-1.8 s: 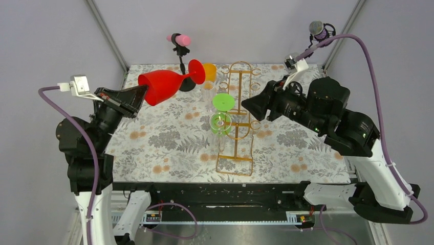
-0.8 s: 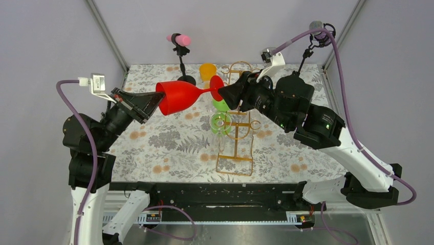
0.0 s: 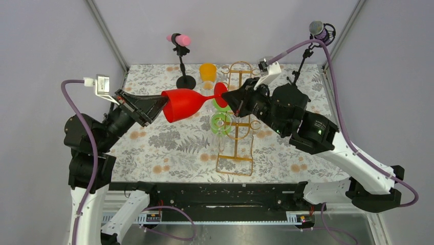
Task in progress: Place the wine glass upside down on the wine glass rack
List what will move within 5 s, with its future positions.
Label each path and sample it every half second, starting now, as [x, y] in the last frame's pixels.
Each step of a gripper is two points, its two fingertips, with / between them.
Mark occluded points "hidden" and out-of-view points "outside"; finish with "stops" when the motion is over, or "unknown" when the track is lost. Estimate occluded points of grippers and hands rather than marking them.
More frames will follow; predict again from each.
red wine glass: [193, 102] [244, 104] [228, 132] [203, 150] [192, 140] [187, 139] [184, 140] [181, 143] [181, 144] [181, 128] [178, 102]
left gripper: [168, 97]/[170, 99] [169, 100]/[176, 110] [178, 103]/[182, 115] [184, 109]/[187, 121] [190, 119]/[189, 129] [191, 124]/[191, 131] [192, 127]/[193, 132] [194, 129]/[194, 132] [194, 130]/[194, 133] [193, 113]/[193, 116] [188, 85]/[189, 89]
right gripper: [221, 95]/[224, 99] [278, 95]/[280, 99] [257, 111]/[257, 114] [224, 125]/[223, 128] [210, 120]/[209, 124] [203, 120]/[202, 124] [198, 120]/[197, 124] [194, 121]/[194, 126] [198, 116]/[195, 128] [233, 89]/[222, 102] [282, 63]/[273, 79]

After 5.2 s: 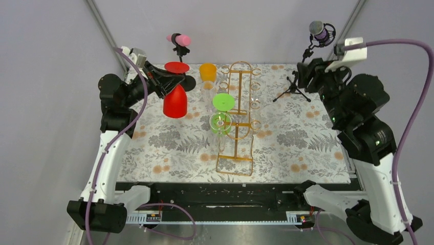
red wine glass: [176, 91] [189, 92] [201, 93] [203, 95] [207, 96] [210, 95] [213, 95] [216, 97] [219, 97] stops
left gripper: [184, 74]/[184, 78] [197, 80]/[196, 83] [207, 85]/[207, 87] [210, 88]/[210, 91] [214, 90]/[214, 93] [218, 89]/[217, 92] [221, 89]/[220, 92] [222, 90]/[221, 94] [222, 90]/[220, 96] [213, 84]/[215, 94] [199, 86]/[207, 94]
right gripper: [299, 64]/[299, 85] [293, 79]/[296, 99] [287, 91]/[293, 110] [285, 92]/[292, 111] [286, 94]/[293, 114] [286, 96]/[293, 116] [285, 98]/[292, 118] [284, 99]/[292, 119] [284, 100]/[292, 120] [284, 101]/[292, 121] [285, 98]/[292, 117]

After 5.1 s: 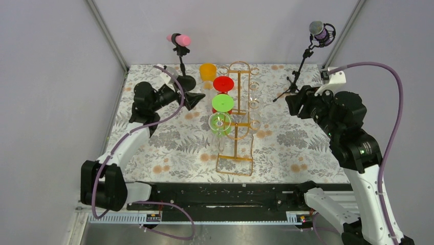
clear wine glass: [210, 97] [210, 97] [210, 97] [210, 97] [209, 97] [209, 98] [204, 99] [187, 92] [160, 82] [169, 81] [168, 82]
left gripper: [196, 88]/[205, 95] [186, 64]/[193, 82] [200, 65]/[205, 85] [202, 65]/[205, 85] [207, 69]/[208, 86] [206, 76]/[206, 87] [198, 84]/[198, 90] [175, 85]/[176, 89] [141, 85]/[141, 89] [143, 88]/[145, 93] [142, 91]/[145, 99]
right gripper: [285, 97]/[292, 115] [287, 99]/[291, 112] [289, 107]/[294, 122] [288, 110]/[293, 124] [287, 112]/[292, 125] [287, 113]/[291, 126] [287, 114]/[292, 127] [286, 108]/[294, 124] [281, 93]/[294, 114] [254, 81]/[267, 98] [219, 85]/[219, 93]

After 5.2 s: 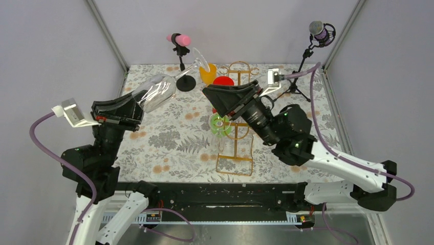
clear wine glass: [168, 83] [154, 87] [145, 90] [143, 94] [144, 98] [147, 101] [151, 102] [152, 101] [151, 100] [151, 100] [165, 95]
left gripper: [141, 93]/[144, 102] [134, 96]/[137, 102] [131, 99]/[136, 104] [130, 104]/[135, 108] [129, 109]/[134, 113] [130, 113]/[136, 116] [134, 113]/[139, 116] [135, 112]/[141, 115] [132, 110]/[142, 115] [130, 108]/[148, 116] [135, 110]/[157, 113]
right gripper: [206, 86]/[202, 91] [193, 86]/[187, 97] [183, 83]/[179, 100] [173, 84]/[169, 104] [164, 88]/[158, 107] [151, 87]/[152, 108] [150, 89]/[151, 108] [149, 92]/[150, 105] [149, 94]/[149, 101] [150, 93]/[151, 100] [165, 87]/[165, 94]

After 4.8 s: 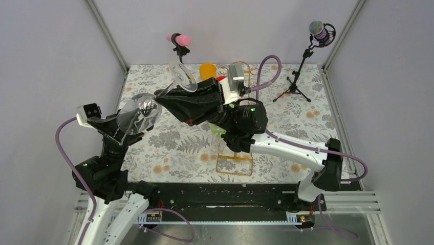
clear wine glass: [154, 101] [182, 85] [191, 89] [195, 94] [199, 98] [196, 106] [191, 112] [190, 114] [191, 116] [198, 117] [247, 109]
left gripper: [132, 108]/[155, 116] [141, 113]/[160, 108] [151, 101]/[167, 95] [166, 95]/[176, 96] [181, 92]/[185, 100] [190, 93]/[191, 103] [194, 95]/[195, 101] [196, 96]/[196, 100] [191, 94]/[197, 104] [187, 94]/[194, 113] [187, 107]/[187, 130]
right gripper: [155, 93]/[155, 99] [183, 79]/[180, 85] [192, 82]/[189, 88] [196, 89]/[193, 94] [199, 95]/[196, 100] [196, 100]/[193, 105] [191, 104]/[188, 109] [188, 107]/[185, 111] [188, 108]/[185, 113] [196, 109]/[194, 114] [243, 100]/[241, 105]

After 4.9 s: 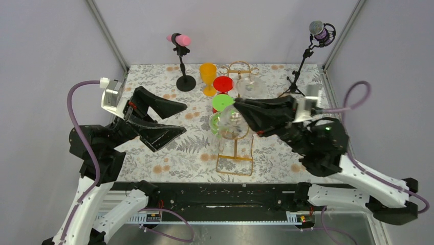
clear wine glass: [240, 108] [297, 118] [278, 124] [270, 127] [263, 130] [260, 131] [257, 132] stops
left gripper: [187, 106]/[186, 130] [189, 109]/[189, 131] [189, 109]/[190, 129] [190, 109]/[190, 129] [190, 110]/[191, 129] [191, 110]/[192, 129] [192, 111]/[192, 129] [192, 111]/[193, 129] [193, 111]/[194, 128] [190, 107]/[194, 122] [179, 93]/[190, 97]
right gripper: [236, 99]/[233, 104] [299, 106]/[294, 109] [275, 114]/[271, 117] [269, 120]/[265, 123] [264, 125]/[260, 129] [262, 127]/[258, 130] [260, 128]/[255, 132] [258, 129]/[253, 132] [257, 129]/[252, 134] [261, 128]/[254, 137] [273, 132]/[265, 143]

